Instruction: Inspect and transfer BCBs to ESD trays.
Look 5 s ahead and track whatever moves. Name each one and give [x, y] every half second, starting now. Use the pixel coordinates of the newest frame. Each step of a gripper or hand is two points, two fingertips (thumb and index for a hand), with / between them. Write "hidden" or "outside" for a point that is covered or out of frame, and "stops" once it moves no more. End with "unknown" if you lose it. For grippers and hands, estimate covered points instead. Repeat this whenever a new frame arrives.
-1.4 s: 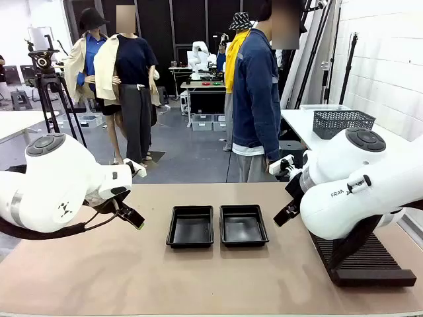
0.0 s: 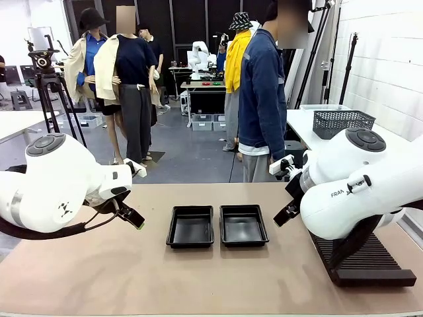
hand on the left: [280, 171]/[276, 177] [280, 171]/[277, 177] [281, 171]/[277, 177] [287, 162]/[282, 168] [301, 141]/[294, 145] [315, 119]/[307, 123] [332, 124]/[331, 128] [345, 129]/[349, 133] [344, 115]/[345, 120] [335, 99]/[337, 103] [335, 99]/[338, 103]
robot's left gripper: [140, 227]/[119, 214] [140, 227]/[119, 214] [140, 227]/[119, 214] [140, 224]/[119, 212] [125, 195]/[106, 192] [97, 176]/[84, 184] [51, 163]/[45, 181] [35, 162]/[34, 182] stops
robot's right gripper: [299, 208]/[278, 222] [299, 208]/[278, 222] [299, 208]/[278, 222] [300, 204]/[279, 218] [305, 190]/[283, 196] [321, 178]/[307, 171] [363, 177]/[363, 160] [384, 174]/[393, 154] stops

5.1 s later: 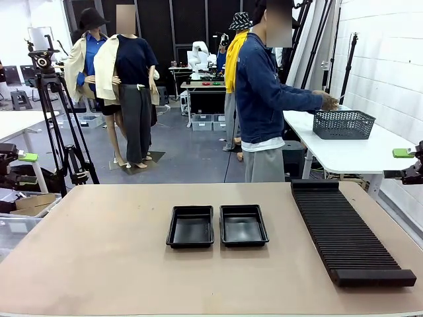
green circuit board: [332, 104] [334, 103] [336, 101] [335, 102] [333, 101] [331, 101] [330, 102] [304, 127] [295, 174] [325, 205] [338, 214]
hand on the left: [335, 100]/[338, 104] [336, 100]/[339, 104] [337, 99]/[339, 103] [337, 100]/[339, 104] [334, 100]/[336, 104] [331, 100]/[333, 104] [329, 101]/[331, 105] [301, 125]/[304, 132] [295, 164]/[296, 175] [327, 196]/[332, 205] [340, 206]/[346, 216]
hand on the right: [329, 95]/[335, 101] [328, 95]/[335, 101] [327, 96]/[335, 100] [329, 96]/[335, 100] [329, 96]/[335, 100] [328, 97]/[333, 101] [325, 98]/[329, 104] [302, 118]/[308, 121] [291, 140]/[295, 149] [291, 139]/[296, 146] [298, 144]/[303, 150]

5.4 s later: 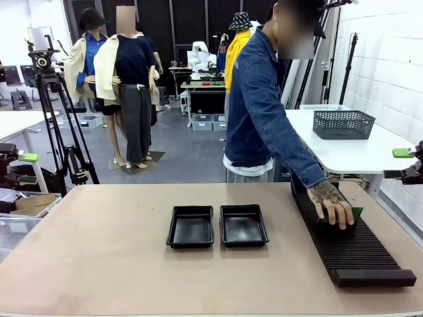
hand on the left: [343, 209]/[351, 223] [338, 170]/[350, 168] [286, 170]/[285, 177] [257, 171]/[252, 177] [264, 171]/[260, 177] [289, 158]/[286, 164] [320, 123]/[318, 131] [336, 112]/[336, 119] [341, 122]/[343, 128] [344, 129]/[348, 133] [344, 126]/[348, 131]
hand on the right: [301, 145]/[306, 151] outside [289, 143]/[290, 152] [285, 144]/[286, 152] [286, 140]/[289, 147] [289, 134]/[292, 141] [295, 128]/[296, 133] [298, 124]/[299, 129] [299, 121]/[300, 126] stops
robot's right gripper: [383, 174]/[392, 154] [383, 174]/[392, 154] [383, 174]/[392, 154] [383, 174]/[392, 154] [375, 173]/[379, 156] [363, 165]/[361, 158] [356, 165]/[356, 166] [351, 168]/[360, 177] [341, 174]/[353, 188] [341, 183]/[351, 199] [341, 191]/[351, 207]

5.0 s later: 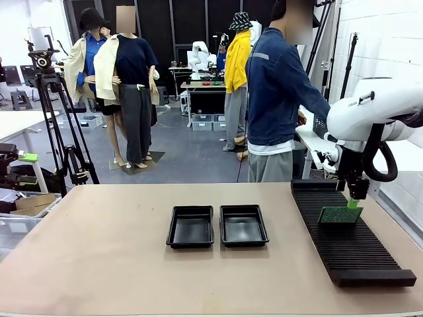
green circuit board: [340, 215] [340, 215] [340, 215] [340, 215] [340, 213] [340, 213] [340, 212] [341, 211] [346, 199] [348, 189] [334, 184]
green circuit board: hidden hidden hidden [352, 101] [349, 101] [348, 102] [346, 102] [343, 102] [336, 103] [330, 102] hidden
hand on the left: [344, 126]/[348, 131] [349, 102]/[349, 108] [351, 101]/[350, 107] [352, 102]/[351, 106] [349, 102]/[352, 107] [348, 102]/[352, 106] [346, 102]/[350, 105] [344, 100]/[347, 103] [339, 101]/[341, 106] [335, 102]/[338, 107] [331, 105]/[334, 111]
hand on the right: [300, 120]/[303, 125] outside outside [335, 97]/[343, 101] [336, 95]/[346, 97] [335, 94]/[344, 97] [333, 94]/[340, 98] [332, 94]/[338, 98] [330, 96]/[335, 100] [326, 95]/[329, 99] [323, 97]/[327, 100]
robot's right gripper: [341, 191]/[351, 207] [341, 203]/[351, 219] [338, 203]/[348, 219] [339, 206]/[345, 216] [341, 210]/[342, 212] [341, 209]/[341, 210] [341, 209]/[341, 209] [341, 209]/[341, 210] [346, 196]/[346, 197] [351, 177]/[351, 177] [339, 180]/[339, 180]

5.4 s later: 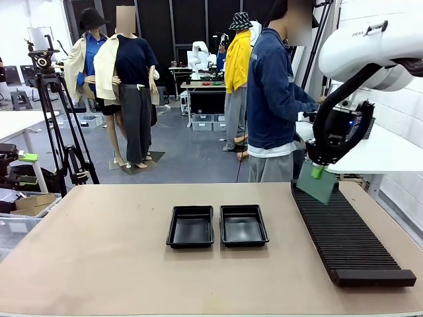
green circuit board: [316, 183] [281, 180] [246, 177] [217, 191] [198, 205] [192, 212] [190, 213] [190, 217] [190, 218] stops
hand on the left: [328, 109]/[330, 116] [302, 136]/[301, 142] [276, 163]/[272, 169] [272, 168]/[268, 174] [275, 168]/[270, 174] [280, 166]/[276, 172] [289, 158]/[286, 164] outside outside outside outside
robot's right gripper: [317, 177]/[316, 176] [285, 166]/[284, 166] [247, 169]/[247, 168] [219, 187]/[218, 187] [202, 197]/[202, 197] [196, 205]/[196, 205] [194, 206]/[194, 206] [194, 211]/[194, 211] [194, 211]/[194, 210] [194, 211]/[194, 210] [191, 211]/[190, 210]

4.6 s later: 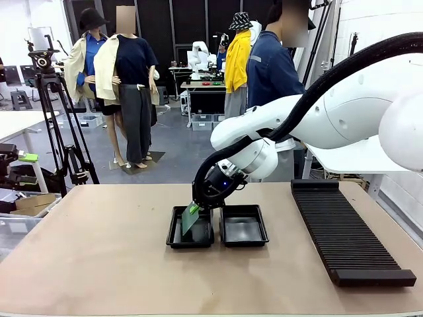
green circuit board: [190, 218] [188, 221] [192, 229] stops
hand on the left: outside outside outside outside outside outside outside outside [349, 98]/[352, 102] [342, 108]/[343, 115] [335, 118]/[334, 127]
robot's left gripper: [36, 160]/[36, 180] [36, 160]/[36, 180] [36, 160]/[36, 180] [36, 160]/[36, 180] [36, 160]/[36, 180] [36, 160]/[36, 180] [36, 160]/[36, 180] [39, 155]/[38, 175] [89, 150]/[82, 168] [132, 166]/[117, 178] [162, 193]/[141, 201]
robot's right gripper: [194, 211]/[194, 210] [191, 211]/[190, 210] [204, 210]/[190, 202] [217, 200]/[191, 191] [216, 202]/[191, 194] [216, 201]/[190, 192] [216, 201]/[190, 192] [219, 192]/[195, 181] [246, 188]/[223, 173] [268, 182]/[249, 163] [293, 184]/[279, 162]

